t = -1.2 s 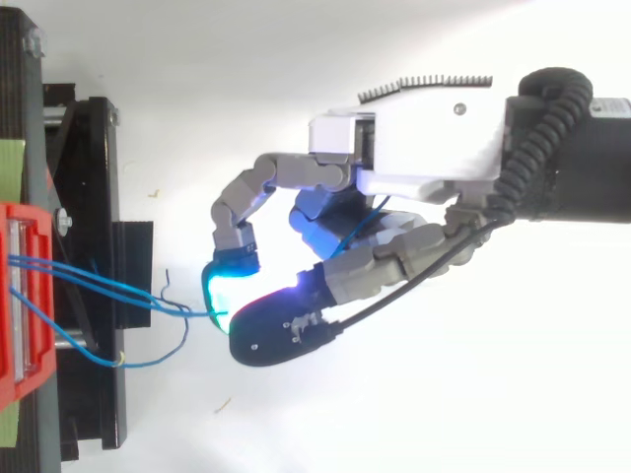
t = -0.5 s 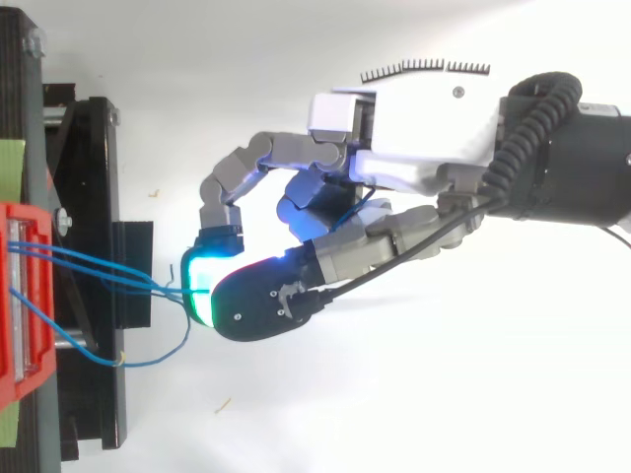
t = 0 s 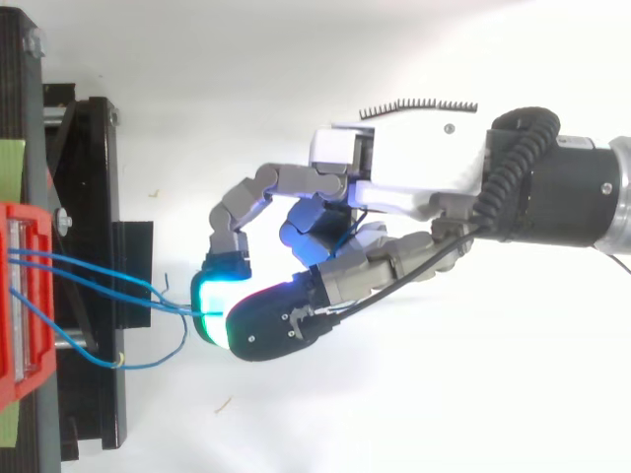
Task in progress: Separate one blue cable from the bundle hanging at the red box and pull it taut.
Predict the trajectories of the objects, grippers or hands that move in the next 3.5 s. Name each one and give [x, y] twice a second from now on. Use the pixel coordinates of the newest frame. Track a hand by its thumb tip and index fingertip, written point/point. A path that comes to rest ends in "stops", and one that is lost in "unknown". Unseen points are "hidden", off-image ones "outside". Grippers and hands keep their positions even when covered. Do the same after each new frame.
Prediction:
blue cable: [116, 295] [114, 311] stops
robot hand: [230, 335]/[216, 341] [226, 363]/[209, 364] stops

